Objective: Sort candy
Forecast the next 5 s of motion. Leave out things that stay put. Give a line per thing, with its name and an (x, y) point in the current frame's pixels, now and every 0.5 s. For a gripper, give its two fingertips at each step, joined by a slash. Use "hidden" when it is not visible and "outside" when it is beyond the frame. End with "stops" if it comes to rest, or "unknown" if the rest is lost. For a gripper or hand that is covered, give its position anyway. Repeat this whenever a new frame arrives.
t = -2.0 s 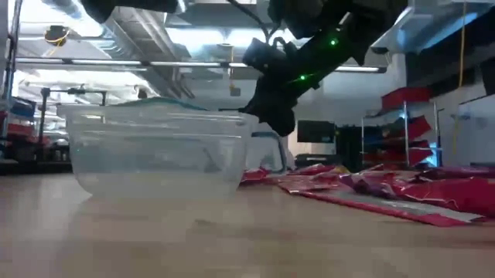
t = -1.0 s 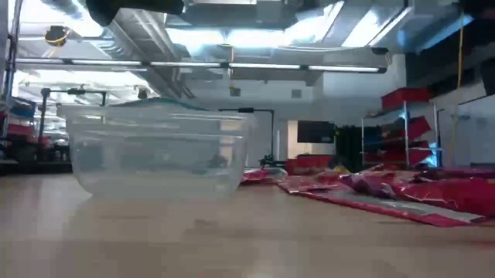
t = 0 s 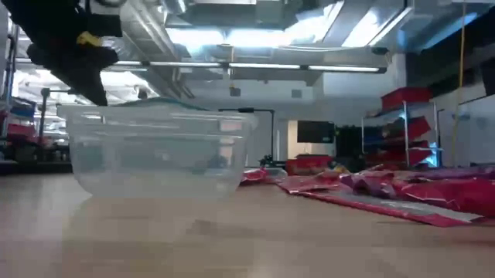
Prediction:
clear plastic container: (158, 151) (158, 151) (166, 151) (179, 147) (179, 130) (182, 144) stops
yellow candy packet: hidden (486, 73) (283, 5) (170, 48) (182, 152) (188, 174) stops
robot's left gripper: (106, 106)/(106, 106) (112, 146)/(112, 146) (139, 154)/(139, 154) (147, 146)/(147, 146) stops
robot's right gripper: outside outside outside (162, 9)/(162, 9) (170, 104)/(170, 111) (171, 27)/(168, 50) (479, 63)/(445, 82) outside outside outside outside

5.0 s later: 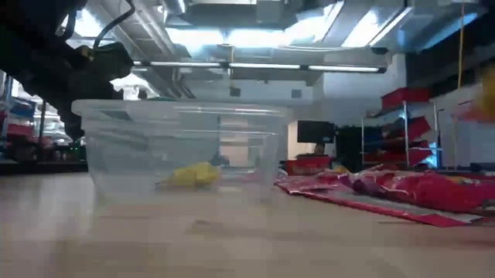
yellow candy packet: (486, 99) (371, 75) (257, 51) (215, 67) (221, 109) (227, 151) (230, 168) stops
yellow candy packet: hidden hidden hidden hidden hidden hidden hidden hidden (433, 108) (269, 41) (171, 75)
robot's right gripper: outside outside outside (211, 74)/(209, 96) (262, 46)/(255, 68) (484, 125)/(462, 132) (472, 175)/(463, 174) (477, 199)/(472, 197) (493, 138)/(492, 138) outside (165, 67)/(165, 67)

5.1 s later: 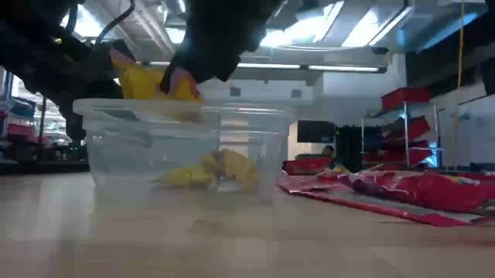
yellow candy packet: (157, 87) (158, 110) (160, 171) (160, 171) (160, 171) (160, 171) (160, 171) (160, 171) (160, 172) (158, 174) (157, 176)
yellow candy packet: hidden hidden hidden hidden hidden hidden (398, 142) (256, 52) (218, 133) (225, 157) (224, 178)
robot's right gripper: (161, 79)/(161, 79) (163, 104)/(163, 104) (175, 87)/(172, 95) (355, 57)/(345, 59) (452, 156)/(448, 155) (470, 193)/(468, 189) (431, 142)/(431, 142) (247, 17)/(247, 17) (238, 111)/(238, 112) (235, 64)/(225, 78) (223, 146)/(223, 147)

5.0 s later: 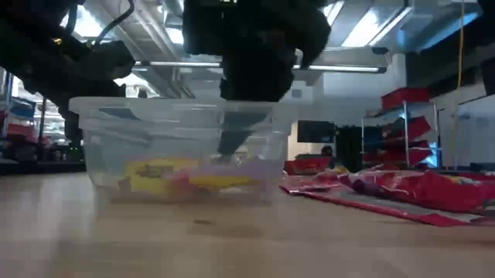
robot's right gripper: (223, 146)/(223, 147) (184, 103)/(184, 103) (171, 147)/(171, 147) (303, 36)/(303, 36) (396, 145)/(396, 145) (394, 181)/(400, 180) (414, 178)/(415, 178) (364, 93)/(364, 93) (470, 141)/(465, 144) (473, 194)/(472, 192) (377, 77)/(377, 77)

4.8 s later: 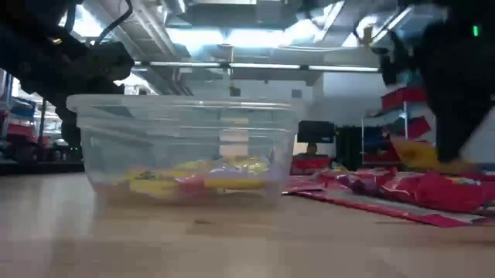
yellow candy packet: (432, 158) (252, 11) (172, 107) (173, 126) (174, 145) (175, 157) (175, 157) (175, 157) (175, 157) (175, 157) (167, 157)
yellow candy packet: hidden hidden hidden hidden hidden hidden hidden hidden (323, 83) (217, 39) (228, 124)
robot's right gripper: (446, 155)/(446, 155) outside (179, 116)/(179, 116) (182, 144)/(188, 141) (257, 85)/(252, 84) (378, 122)/(373, 118) (407, 190)/(402, 182) (402, 183)/(402, 183) (324, 52)/(324, 52) outside (229, 92)/(229, 92)

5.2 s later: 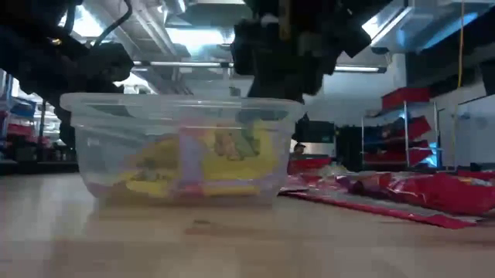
clear plastic container: (183, 148) (198, 149) stops
yellow candy packet: (150, 184) (163, 185) (164, 185) (164, 185) (164, 185) (164, 185) (164, 185) (164, 186) (164, 190) stops
yellow candy packet: (227, 184) (241, 185) (242, 185) stops
yellow candy packet: (164, 157) (176, 156) stops
yellow candy packet: (231, 152) (238, 165) stops
yellow candy packet: hidden hidden hidden hidden hidden (292, 101) (199, 74) (157, 121) (158, 156) (151, 157) (152, 158)
robot's right gripper: (238, 119)/(238, 120) (246, 51)/(246, 72) (341, 100)/(343, 97) (329, 160)/(342, 158) (340, 172)/(344, 171) (298, 95)/(298, 95) (206, 59)/(206, 59) (174, 106)/(174, 106) (173, 110)/(174, 118) (145, 130)/(146, 131) (168, 39)/(169, 41)

